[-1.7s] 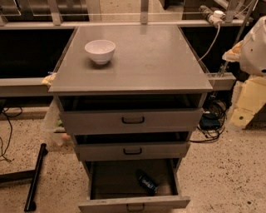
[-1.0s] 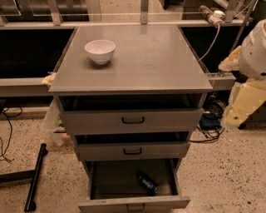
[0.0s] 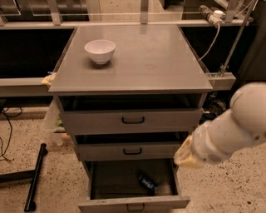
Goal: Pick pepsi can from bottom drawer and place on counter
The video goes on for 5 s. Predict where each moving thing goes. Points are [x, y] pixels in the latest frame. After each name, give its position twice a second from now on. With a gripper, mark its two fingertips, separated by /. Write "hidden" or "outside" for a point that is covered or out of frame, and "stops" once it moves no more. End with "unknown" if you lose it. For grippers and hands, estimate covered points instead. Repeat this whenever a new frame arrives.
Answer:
robot gripper with yellow fingers: [175, 157]/[176, 162] [166, 169]/[166, 174] [163, 176]/[164, 180] [164, 180]/[164, 185] [161, 179]/[161, 182] [157, 177]/[157, 180] [155, 182]/[155, 185] [151, 182]/[150, 185] [146, 180]/[145, 183] [144, 179]/[143, 182] [146, 175]/[142, 186]

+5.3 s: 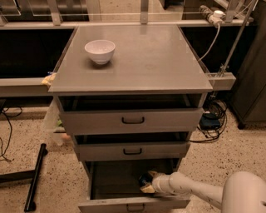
blue pepsi can: [148, 184] [148, 184] [148, 184] [148, 184] [148, 185] [149, 184] [155, 172] [159, 165] [159, 167] [163, 173] [165, 170]
robot gripper with yellow fingers: [149, 172]/[141, 189] [148, 173]/[141, 190] [148, 174]/[141, 190] [148, 176]/[141, 191] [149, 178]/[142, 191] [150, 176]/[144, 188] [155, 166]/[148, 178] [161, 158]/[154, 169] [161, 160]/[155, 172] [164, 165]/[158, 177] [166, 162]/[161, 175]

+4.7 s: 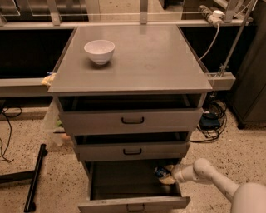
blue pepsi can: [164, 175] [166, 168] [168, 162] [170, 154] [174, 143] [179, 132] [187, 101] [197, 67] [190, 59] [174, 58] [157, 57]
robot gripper with yellow fingers: [165, 167]/[159, 179] [166, 160]/[161, 173] [167, 153]/[163, 167] [169, 144]/[166, 160] [172, 133]/[170, 151] [176, 122]/[174, 141] [185, 88]/[182, 110] [195, 52]/[191, 77] [188, 45]/[183, 69] [173, 43]/[168, 65] [156, 45]/[151, 64]

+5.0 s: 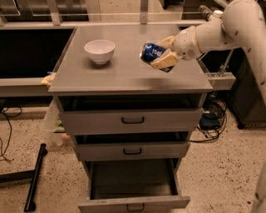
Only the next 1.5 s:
blue pepsi can: [157, 57] [149, 62] [146, 63] [146, 63]
robot gripper with yellow fingers: [156, 45]/[151, 64] [148, 50]/[143, 68] [145, 52]/[140, 69] [145, 52]/[140, 69]

